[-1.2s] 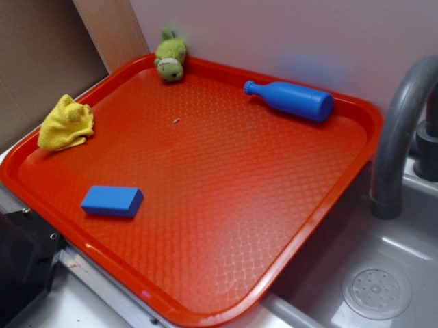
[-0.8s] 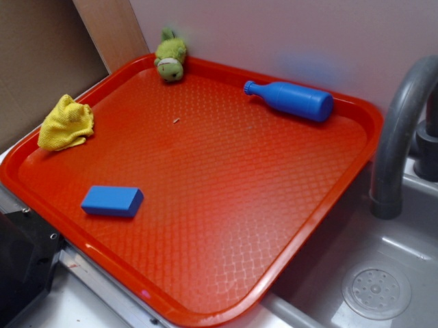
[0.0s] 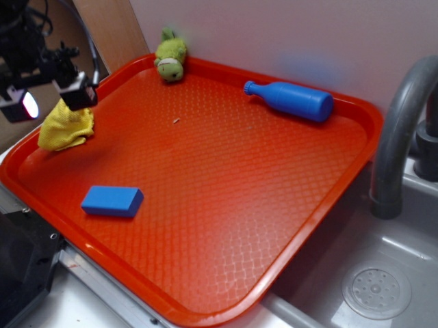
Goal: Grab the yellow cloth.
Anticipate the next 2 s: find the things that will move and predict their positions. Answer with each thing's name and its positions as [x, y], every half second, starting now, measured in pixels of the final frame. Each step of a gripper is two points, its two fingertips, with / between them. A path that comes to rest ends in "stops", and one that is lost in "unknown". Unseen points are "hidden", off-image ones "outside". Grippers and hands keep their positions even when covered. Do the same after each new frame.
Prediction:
yellow cloth: [66, 125] [67, 124] [71, 118] stops
robot's right gripper: [31, 113]/[79, 103] [32, 131]/[75, 123] [42, 112]/[81, 110] [55, 116]/[78, 115] [56, 119]/[71, 118]

